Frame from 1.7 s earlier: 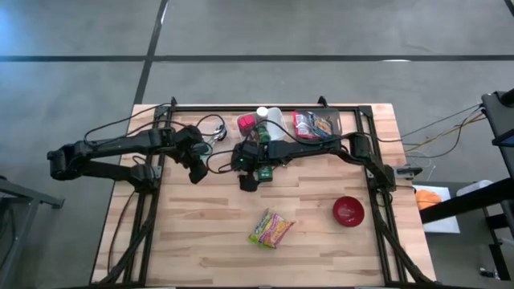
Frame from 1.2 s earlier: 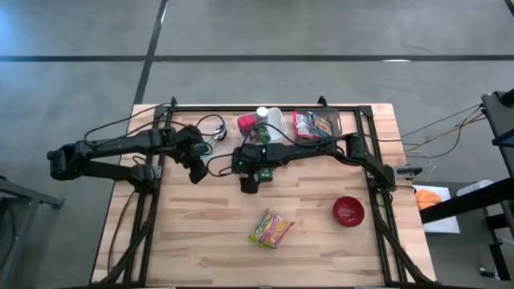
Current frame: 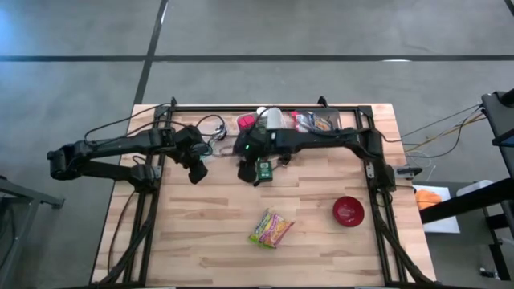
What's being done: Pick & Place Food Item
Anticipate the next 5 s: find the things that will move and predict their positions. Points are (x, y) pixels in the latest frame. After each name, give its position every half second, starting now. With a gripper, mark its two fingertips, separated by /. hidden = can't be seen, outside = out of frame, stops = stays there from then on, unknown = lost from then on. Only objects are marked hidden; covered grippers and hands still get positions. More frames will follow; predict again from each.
robot's right gripper: (238, 165)/(240, 157) (254, 122)/(259, 116) (269, 126)/(274, 121) (271, 132)/(275, 127) (271, 135)/(275, 129) (270, 137)/(275, 130) (270, 137)/(276, 129) (275, 135)/(280, 126) (269, 142)/(269, 142) (267, 150)/(267, 150) (264, 148)/(264, 147)

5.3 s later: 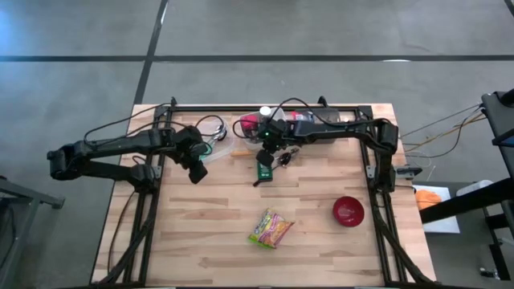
robot's left gripper: (205, 171)/(206, 172) (205, 171)/(206, 172) (205, 171)/(206, 172) (205, 171)/(206, 172) (205, 171)/(206, 172) (219, 167)/(220, 167) (233, 166)/(234, 166) (245, 165)/(246, 165) (233, 162)/(235, 163) (227, 163)/(228, 163) (219, 154)/(220, 155)
robot's right gripper: (263, 145)/(263, 144) (264, 138)/(264, 138) (264, 134)/(264, 134) (267, 137)/(268, 137) (264, 166)/(271, 161) (267, 171)/(277, 166) (268, 172)/(279, 167) (275, 176)/(285, 170) (272, 172)/(282, 167) (258, 163)/(268, 158) (257, 160)/(268, 157)

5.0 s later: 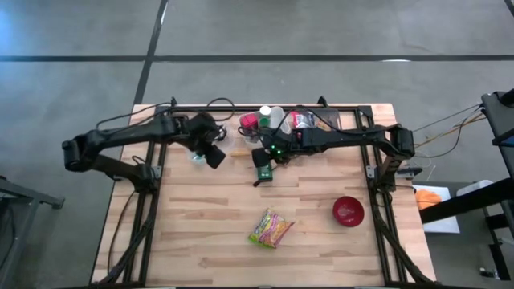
robot's left gripper: (219, 154)/(220, 155) (213, 159)/(214, 160) (213, 161)/(214, 162) (211, 163)/(212, 164) (207, 165)/(208, 166) (207, 165)/(208, 166) (206, 165)/(207, 166) (205, 166)/(205, 167) (204, 166)/(205, 167) (202, 167)/(203, 168) (221, 168)/(222, 169)
robot's right gripper: (257, 160)/(268, 157) (253, 164)/(269, 162) (253, 166)/(268, 166) (251, 168)/(268, 166) (254, 176)/(271, 173) (255, 177)/(271, 176) (254, 176)/(270, 175) (253, 180)/(269, 177) (256, 178)/(269, 177) (258, 182)/(269, 175) (263, 180)/(270, 167)

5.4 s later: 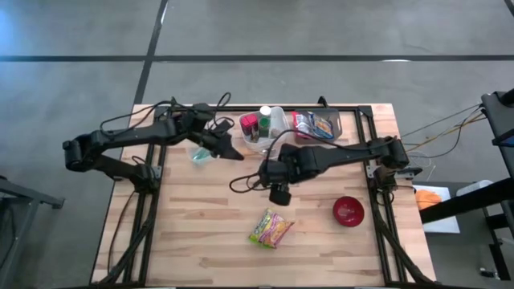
green box: hidden hidden hidden hidden hidden hidden (257, 132) (254, 121) (251, 111) stops
robot's left gripper: (242, 160)/(243, 159) (246, 159)/(247, 159) (245, 159)/(249, 156) (250, 158)/(255, 153) (254, 159)/(258, 155) (255, 160)/(257, 159) (254, 149)/(255, 148) (250, 113)/(247, 114) stops
robot's right gripper: (274, 183)/(278, 168) (276, 181)/(278, 166) (273, 178)/(275, 162) (269, 177)/(272, 161) (264, 173)/(267, 157) (262, 172)/(265, 157) (267, 162)/(279, 143) (266, 121)/(277, 111) (257, 116)/(267, 109) (259, 114)/(264, 110) (259, 112)/(261, 109)

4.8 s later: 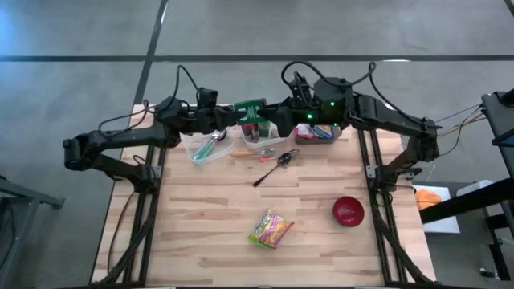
green box: (251, 111) (253, 105) (267, 90) (281, 97) (283, 104) (282, 108) (281, 112) (279, 117) (279, 121) stops
robot's left gripper: (251, 112)/(247, 113) (254, 115)/(247, 115) (236, 137)/(239, 137) (229, 143)/(234, 144) (219, 144)/(225, 145) stops
robot's right gripper: (259, 113)/(262, 110) (260, 106)/(262, 103) (277, 86)/(280, 85) (283, 96)/(287, 95) (281, 100)/(286, 99) (282, 102)/(287, 101) (280, 109)/(285, 107) (277, 114)/(282, 112) (277, 119)/(282, 117) (279, 124)/(283, 121) (274, 127)/(283, 122)

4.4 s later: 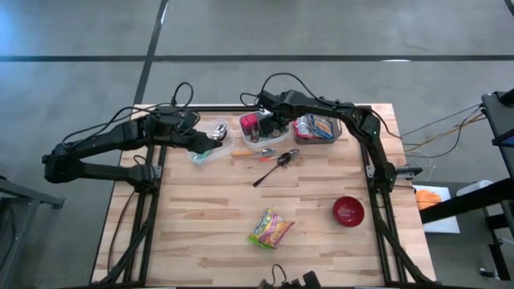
robot's left gripper: (215, 142)/(222, 144) (215, 142)/(222, 144) (215, 142)/(222, 144) (215, 142)/(222, 144) (225, 146)/(231, 149) (250, 156)/(257, 166) (257, 164)/(265, 174) (267, 167)/(273, 177) (275, 167)/(279, 175) (272, 168)/(275, 176) (273, 174)/(273, 174)
robot's right gripper: (278, 123)/(283, 121) (275, 126)/(283, 121) (275, 123)/(287, 116) (293, 112)/(302, 107) (314, 126)/(318, 124) (323, 140)/(327, 137) (325, 144)/(333, 138) (326, 146)/(335, 139) stops

